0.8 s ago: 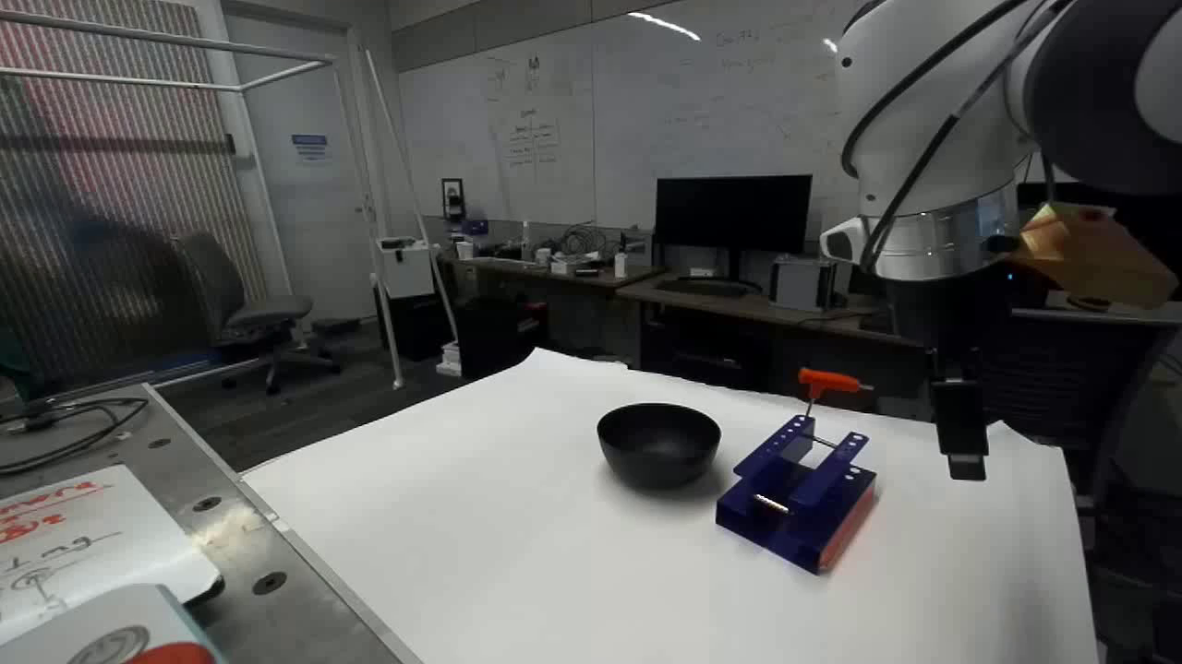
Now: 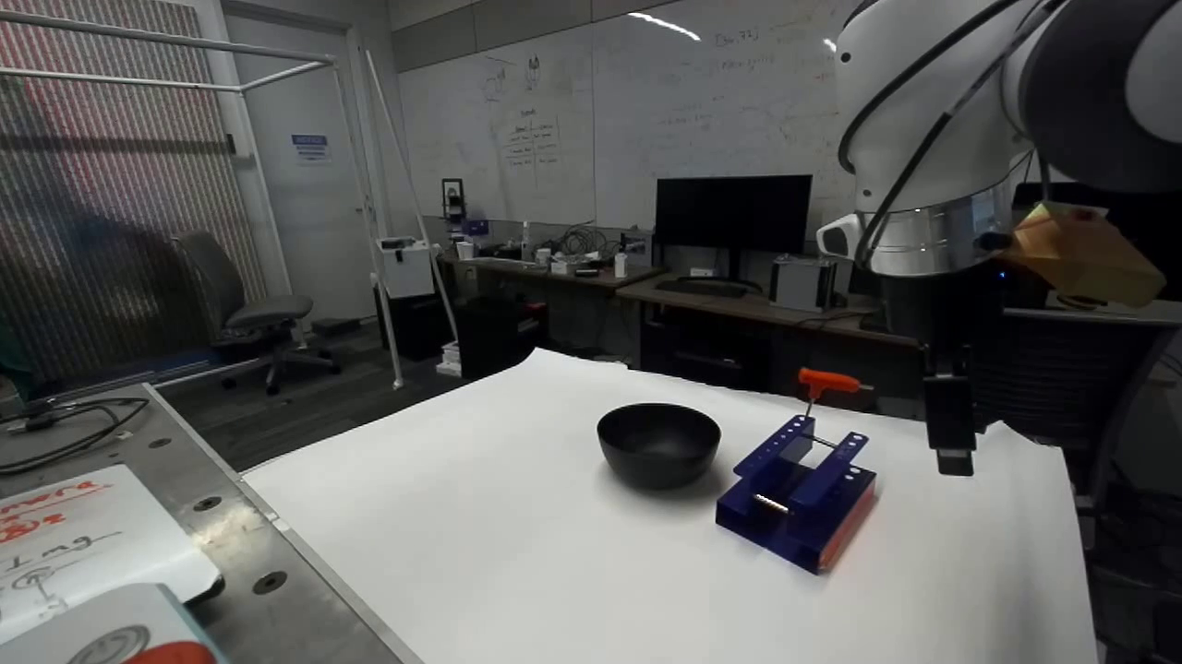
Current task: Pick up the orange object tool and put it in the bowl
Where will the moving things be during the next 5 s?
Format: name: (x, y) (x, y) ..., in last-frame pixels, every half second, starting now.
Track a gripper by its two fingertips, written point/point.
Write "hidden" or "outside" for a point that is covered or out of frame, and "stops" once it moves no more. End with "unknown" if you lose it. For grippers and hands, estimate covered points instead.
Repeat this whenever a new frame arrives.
orange T-handle hex key: (822, 395) (822, 395) (822, 395) (822, 395) (822, 395) (822, 396) (811, 350) (774, 357) (733, 374) (722, 401) (715, 429)
gripper: (946, 408)/(953, 472) (853, 374)/(834, 413) (825, 342)/(806, 369) (825, 356)/(814, 380) (829, 379)/(827, 394) (828, 393)/(828, 399) (822, 347)/(820, 353) (789, 310)/(783, 312) (747, 365)/(740, 363) (713, 415)/(706, 412) (699, 427)/(687, 422)

